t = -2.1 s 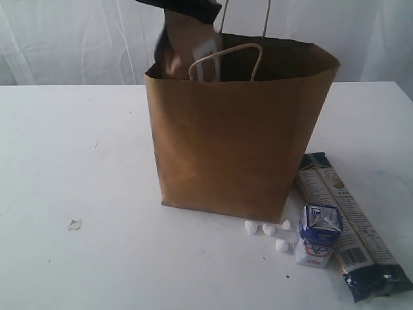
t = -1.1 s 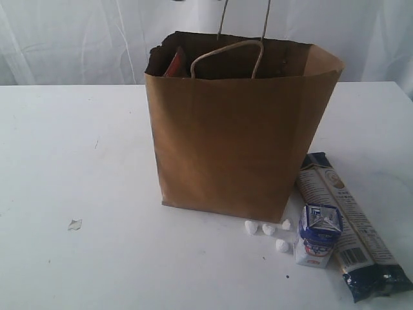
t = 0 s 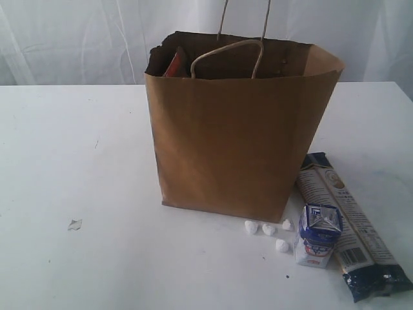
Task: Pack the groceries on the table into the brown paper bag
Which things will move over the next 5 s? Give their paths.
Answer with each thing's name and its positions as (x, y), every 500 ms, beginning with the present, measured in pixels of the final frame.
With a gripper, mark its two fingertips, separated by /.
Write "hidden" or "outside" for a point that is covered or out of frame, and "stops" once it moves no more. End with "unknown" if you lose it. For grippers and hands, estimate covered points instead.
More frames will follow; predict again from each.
blue and white carton: (318, 235) (318, 235) (318, 235) (318, 235) (316, 236) (295, 242) (245, 263) stops
white marshmallow: (281, 245) (281, 245) (281, 245) (281, 245) (281, 245) (277, 244) (259, 236) stops
right gripper: outside outside outside (333, 190)/(339, 206) (332, 178)/(339, 191) (289, 204)/(298, 215) (274, 211)/(288, 222) (273, 223)/(293, 230) (273, 235)/(294, 241) (290, 251)/(304, 265) (292, 207)/(299, 225)

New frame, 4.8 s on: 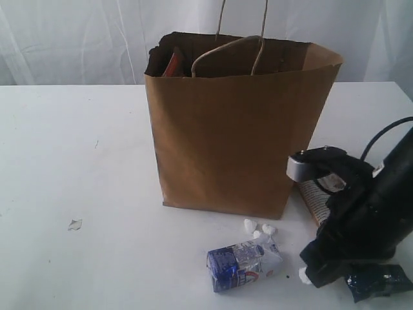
blue and white carton: (245, 263) (245, 263) (245, 263) (245, 263) (245, 263) (245, 263) (245, 263) (220, 269) (205, 272) stops
white marshmallow: (305, 275) (277, 168) hidden hidden hidden hidden hidden hidden hidden hidden hidden
right gripper: (304, 260)/(314, 281) (282, 163)/(287, 178) outside (221, 0)/(232, 8) (264, 57)/(275, 71) (306, 147)/(319, 168) (276, 202)/(290, 224) (241, 212)/(261, 228) (224, 217)/(249, 224) (227, 233)/(255, 232) (228, 241)/(256, 239)

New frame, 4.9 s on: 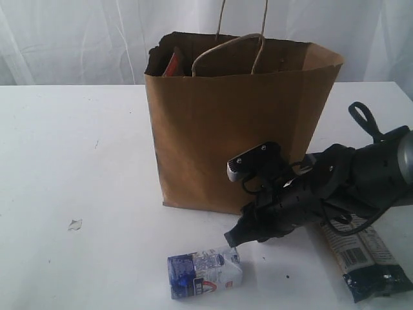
white marshmallow: hidden (242, 225) (242, 225) hidden (237, 234) (224, 216) (167, 172) hidden hidden hidden hidden
right gripper: (228, 240)/(257, 238) (228, 249)/(248, 245) (218, 221)/(243, 227) (212, 216)/(238, 228) (212, 223)/(236, 232) (205, 199)/(224, 212) (153, 148)/(167, 167) outside (161, 27)/(176, 36) (173, 40)/(187, 52) (277, 61)/(291, 66)

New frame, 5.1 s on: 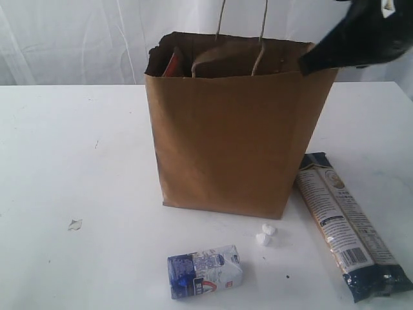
white marshmallow: (268, 229) (268, 229) hidden hidden hidden (272, 225) (272, 224) (273, 227) (274, 229) (274, 212) (244, 145)
right gripper: (301, 65)/(316, 68) (287, 141)/(326, 170) (266, 168)/(302, 192) (246, 195)/(278, 213) (229, 217)/(259, 231) (230, 211)/(261, 222) (232, 211)/(268, 222) (233, 213)/(270, 226) (234, 216)/(272, 229) (242, 180)/(274, 208) (230, 114)/(245, 143)

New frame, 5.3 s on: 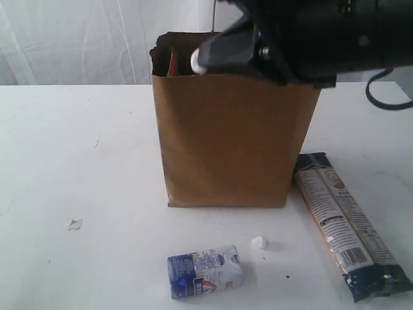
brown paper bag: (236, 119) (236, 119) (236, 119) (243, 122) (259, 129) (259, 138) stops
brown and red pouch: (181, 99) (181, 99) (181, 99) (181, 99) hidden (225, 134) stops
white marshmallow: (259, 242) (259, 242) (259, 242) (259, 242) (259, 242) (276, 256) stops
dark jar with gold lid: hidden hidden hidden hidden (287, 102) (279, 110) stops
right gripper: (204, 46)/(202, 63) outside outside (269, 42)/(283, 48) (386, 145)/(390, 156) (336, 140)/(342, 154) outside outside outside (343, 270)/(350, 289) (301, 275)/(308, 265)

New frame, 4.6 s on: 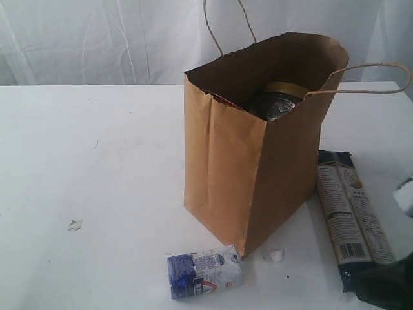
brown paper bag: (259, 138) (259, 138) (255, 135) (254, 134) (254, 134) stops
brown and red pouch: (225, 134) (225, 134) (221, 132) (220, 132) (219, 132) (217, 130) stops
white marshmallow: (276, 256) (276, 256) hidden (274, 256) (274, 256) hidden hidden hidden (189, 270) hidden hidden
right gripper: (352, 279)/(359, 296) (288, 274)/(295, 258) (266, 274)/(274, 255) (265, 275)/(276, 257) (272, 280)/(279, 256) (260, 268)/(269, 252) (234, 263)/(243, 262) (208, 258)/(217, 271) (189, 238)/(198, 262) (198, 162)/(211, 178) (206, 85)/(223, 94)

